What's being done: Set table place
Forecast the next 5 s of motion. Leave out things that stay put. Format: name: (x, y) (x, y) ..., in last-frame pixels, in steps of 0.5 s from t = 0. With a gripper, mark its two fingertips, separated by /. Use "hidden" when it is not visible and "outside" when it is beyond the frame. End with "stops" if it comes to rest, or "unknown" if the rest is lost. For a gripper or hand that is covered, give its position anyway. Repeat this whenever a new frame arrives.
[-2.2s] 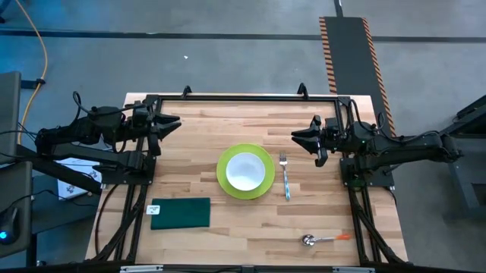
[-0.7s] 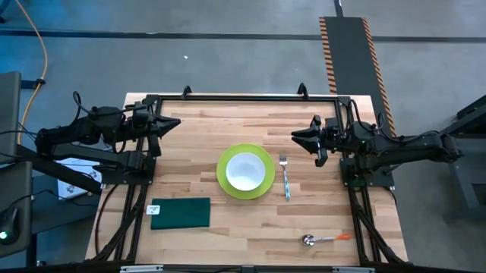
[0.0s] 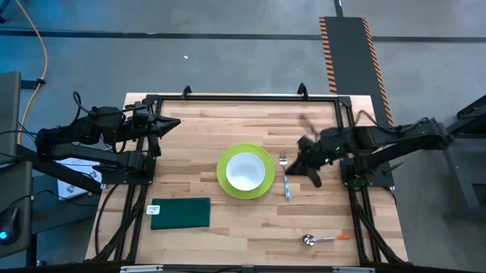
metal spoon with orange handle: (325, 239) (325, 239) (325, 239) (325, 239) (325, 237) (324, 234) (313, 227) (290, 209) (259, 171) (247, 153) (251, 156)
robot's left gripper: (181, 121)/(181, 121) (181, 121)/(181, 121) (181, 121)/(181, 121) (181, 121)/(181, 121) (181, 121)/(181, 121) (181, 121)/(181, 121) (181, 121)/(181, 121) (181, 121)/(181, 121) (188, 133)/(188, 133) (203, 137)/(203, 137) (205, 142)/(205, 142)
robot's right gripper: (285, 173)/(285, 172) (318, 229)/(318, 222) (332, 245)/(332, 236) (334, 244)/(334, 236) (332, 239)/(333, 236) (332, 237)/(332, 237) (324, 232)/(324, 232) (296, 212)/(296, 212) (261, 172)/(261, 172) (249, 158)/(249, 158) (249, 158)/(249, 158)

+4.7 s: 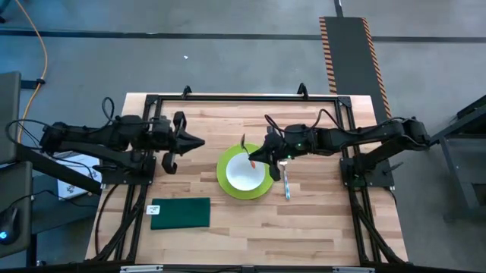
metal spoon with orange handle: (247, 151) (254, 159) (261, 167) (269, 174) (268, 171) (267, 172) (265, 172) (256, 174) (252, 175) stops
robot's left gripper: (204, 142)/(204, 142) (204, 142)/(204, 142) (204, 141)/(204, 141) (196, 134)/(196, 134) stops
robot's right gripper: (249, 158)/(249, 158) (249, 158)/(249, 158) (269, 169)/(269, 169) (277, 177)/(277, 177) (275, 174)/(275, 174) (272, 175)/(272, 175) (272, 176)/(272, 175) (268, 176)/(269, 174) (268, 176)/(269, 174) (270, 169)/(270, 166) (281, 162)/(282, 159)

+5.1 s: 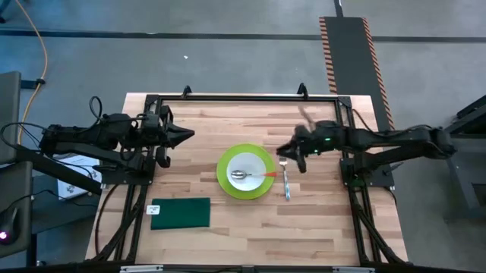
robot's left gripper: (195, 133)/(195, 133) (183, 130)/(183, 130) (183, 130)/(183, 130) (185, 137)/(185, 137) (185, 148)/(185, 148) (187, 154)/(187, 154) (192, 156)/(192, 156) (193, 163)/(193, 164) stops
robot's right gripper: (277, 155)/(277, 153) (278, 143)/(278, 143) (278, 143)/(278, 143) (278, 145)/(278, 145) (278, 146)/(278, 146) (278, 143)/(278, 143) (278, 143)/(278, 143) (279, 151)/(279, 151) (301, 152)/(301, 152) (308, 154)/(308, 154) (310, 156)/(310, 156)

